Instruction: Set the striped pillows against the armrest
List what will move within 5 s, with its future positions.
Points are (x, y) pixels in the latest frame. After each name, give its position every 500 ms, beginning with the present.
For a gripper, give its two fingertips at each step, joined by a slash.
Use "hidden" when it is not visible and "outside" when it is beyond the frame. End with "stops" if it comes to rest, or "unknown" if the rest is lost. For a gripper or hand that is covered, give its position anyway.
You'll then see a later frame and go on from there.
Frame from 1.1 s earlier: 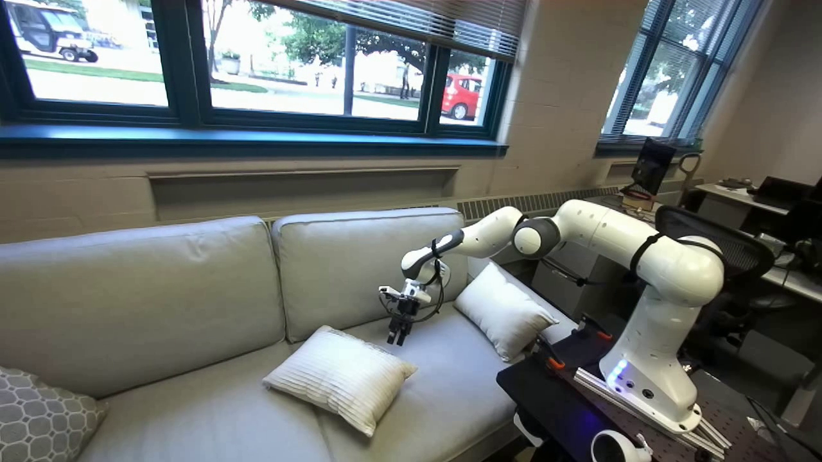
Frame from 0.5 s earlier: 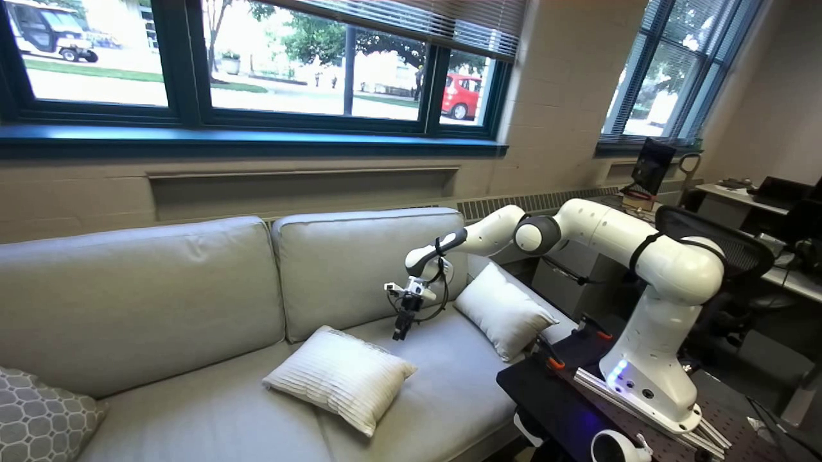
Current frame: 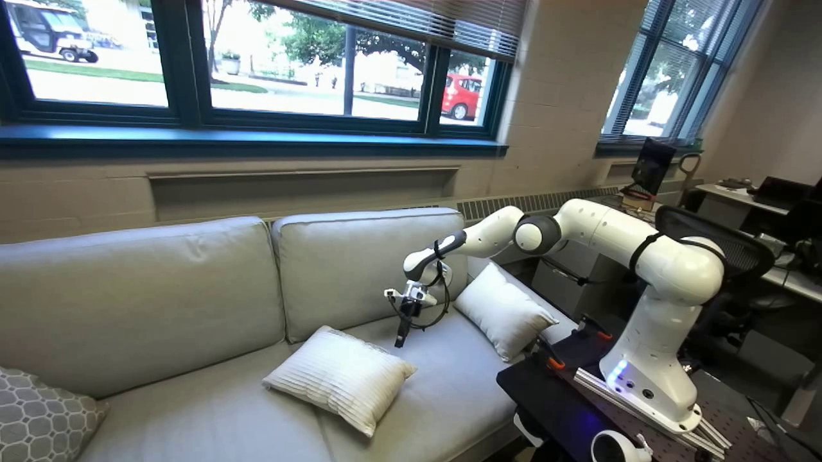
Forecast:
white striped pillow: (342, 377) (342, 377) (342, 377) (341, 378) (340, 377) (340, 375) (338, 371) (341, 365) (356, 359) (378, 334) (393, 318)
gripper: (398, 345)/(400, 344) (394, 345)/(397, 344) (401, 378)/(405, 380) (400, 385)/(405, 388) (395, 377)/(399, 380) (395, 369)/(396, 370) (391, 364)/(391, 365) (392, 350)/(393, 350) (405, 343)/(406, 342) (418, 303)/(419, 303) (427, 284)/(428, 284)

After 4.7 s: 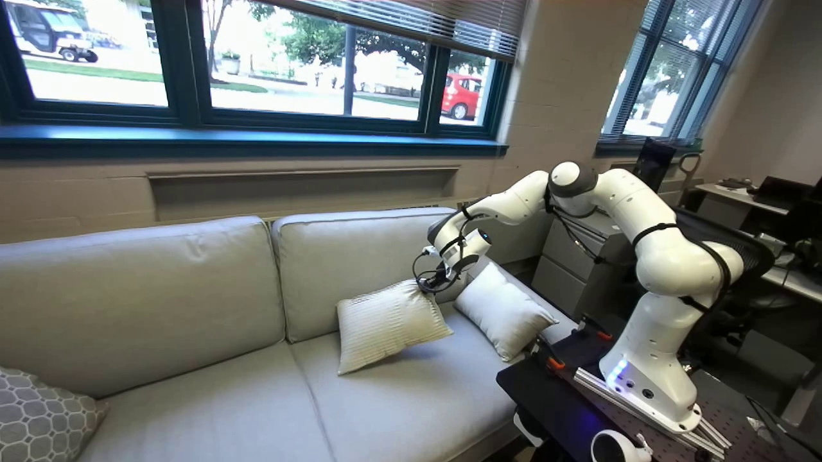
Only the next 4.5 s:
white striped pillow: (388, 322) (397, 316) (398, 314) (397, 318) (403, 327) (413, 321) (420, 314) (422, 312) (422, 312) (430, 310)
gripper: (423, 292)/(424, 291) (428, 281)/(430, 281) (429, 280)/(431, 280) (427, 286)/(428, 286) (439, 316)/(440, 316) (463, 324)/(464, 323) (461, 298)/(462, 297) (459, 293)/(460, 292) (454, 297)/(455, 296) (468, 301)/(468, 300)

